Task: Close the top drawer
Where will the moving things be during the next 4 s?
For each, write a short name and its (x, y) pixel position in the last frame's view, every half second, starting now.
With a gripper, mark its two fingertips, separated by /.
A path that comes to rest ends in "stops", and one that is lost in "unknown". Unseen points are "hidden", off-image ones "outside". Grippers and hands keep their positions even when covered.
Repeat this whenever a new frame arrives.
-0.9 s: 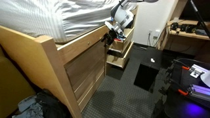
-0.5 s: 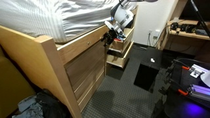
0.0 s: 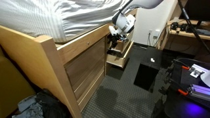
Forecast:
black two-finger gripper: (108, 43)/(110, 49) (121, 51)/(122, 56) (127, 49)/(127, 54) (132, 46)/(132, 50) (140, 42)/(139, 47) (142, 41)/(141, 46) (128, 44)/(127, 48) (127, 44)/(126, 48) (125, 43)/(124, 47)

